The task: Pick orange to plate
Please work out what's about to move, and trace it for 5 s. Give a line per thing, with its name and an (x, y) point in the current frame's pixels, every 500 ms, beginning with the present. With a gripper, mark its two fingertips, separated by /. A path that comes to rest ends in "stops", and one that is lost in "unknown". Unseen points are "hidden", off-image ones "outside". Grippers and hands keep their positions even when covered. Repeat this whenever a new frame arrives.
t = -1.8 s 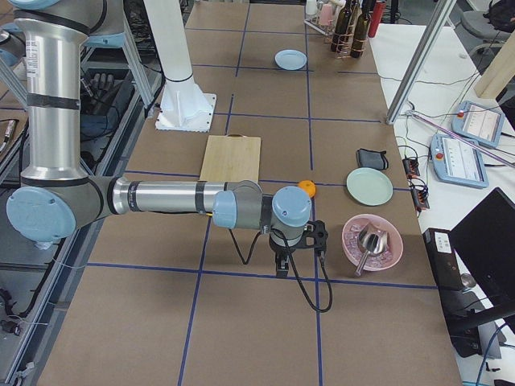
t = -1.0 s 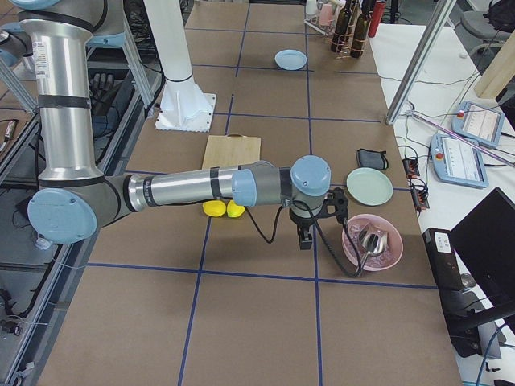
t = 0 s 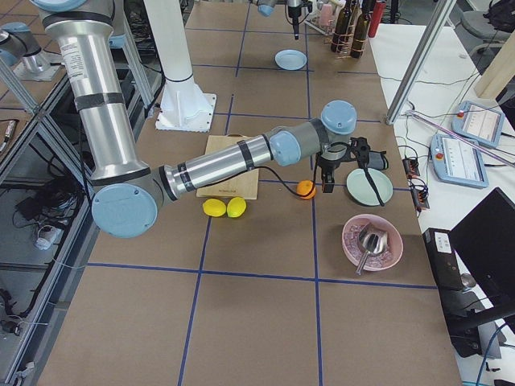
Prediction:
light blue plate: (291, 60) (291, 60) (291, 60) (294, 59) (298, 58) (302, 68) (306, 90) (305, 107) (299, 117) stops
robot's left gripper: (296, 33)/(297, 39) (294, 44)/(295, 50) (293, 48)/(293, 54) (292, 51)/(292, 54) (291, 52)/(291, 52) (309, 48)/(309, 48) (307, 77)/(307, 77) (298, 101)/(299, 101) (296, 100)/(298, 103) (309, 76)/(311, 82) (317, 52)/(317, 59)
robot's right gripper: (324, 164)/(325, 188) (326, 158)/(327, 182) (326, 157)/(327, 181) (326, 156)/(327, 180) (326, 156)/(327, 180) (323, 156)/(324, 179) (324, 152)/(325, 175) (324, 149)/(324, 172) (324, 148)/(324, 171) (317, 153)/(318, 174) (314, 162)/(315, 180)

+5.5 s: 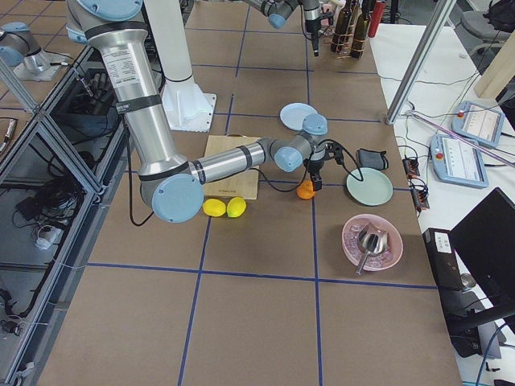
orange fruit: (306, 190) (306, 190) (306, 190) (305, 189) (307, 173) (312, 149) (317, 125) (316, 118) (314, 116) (312, 114) hidden
robot's right gripper: (311, 173)/(316, 190) (310, 180)/(316, 197) (309, 179)/(316, 196) (308, 179)/(314, 195) (311, 179)/(315, 191) (324, 148)/(326, 160) (324, 119)/(323, 130) (321, 108)/(320, 118) (317, 105)/(316, 115) (317, 101)/(315, 115) (325, 105)/(323, 120)

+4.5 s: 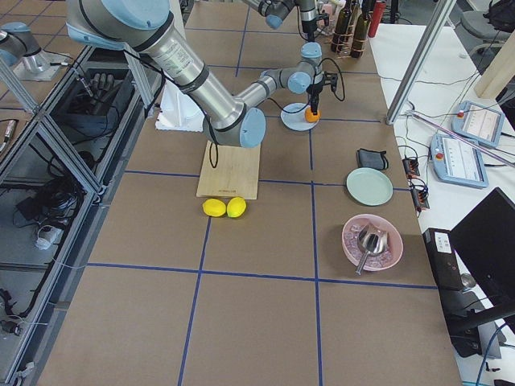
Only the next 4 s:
robot's left gripper: (313, 49)/(313, 57) (313, 48)/(313, 56) (314, 35)/(312, 42) (311, 16)/(307, 23) outside outside outside outside outside
robot's right gripper: (317, 101)/(316, 115) (326, 106)/(324, 120) (337, 132)/(339, 149) (342, 180)/(350, 200) (333, 231)/(347, 256) (321, 241)/(330, 269) (318, 241)/(324, 270) (309, 247)/(314, 276) (307, 249)/(312, 278)

